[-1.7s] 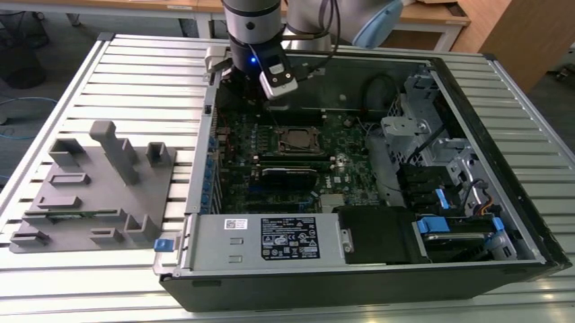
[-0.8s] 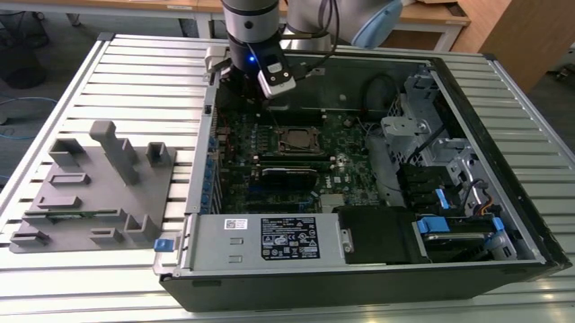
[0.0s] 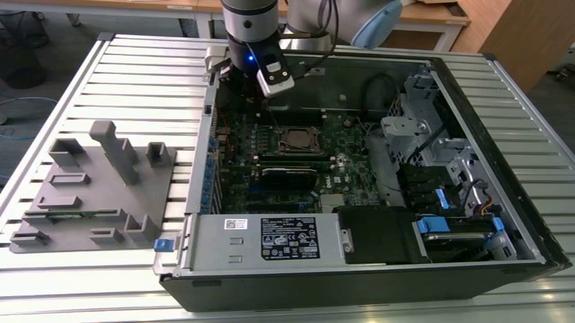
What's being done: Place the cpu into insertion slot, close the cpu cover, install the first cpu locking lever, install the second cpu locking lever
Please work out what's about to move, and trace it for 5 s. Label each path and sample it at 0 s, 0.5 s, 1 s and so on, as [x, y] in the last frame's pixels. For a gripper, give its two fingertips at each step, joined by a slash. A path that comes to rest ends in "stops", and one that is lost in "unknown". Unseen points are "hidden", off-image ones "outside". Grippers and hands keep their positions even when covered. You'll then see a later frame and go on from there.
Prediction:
metal cpu locking lever: [273, 117] [273, 117] [273, 117] [273, 117] [275, 116] [278, 115] [284, 115] [292, 119] stops
gripper: [261, 117]/[261, 117] [261, 117]/[261, 117] [261, 117]/[261, 117] [263, 116]/[263, 116] [268, 116]/[267, 116] [274, 116]/[274, 116] [280, 116]/[280, 116] [283, 116]/[283, 116] [285, 116]/[285, 116] stops

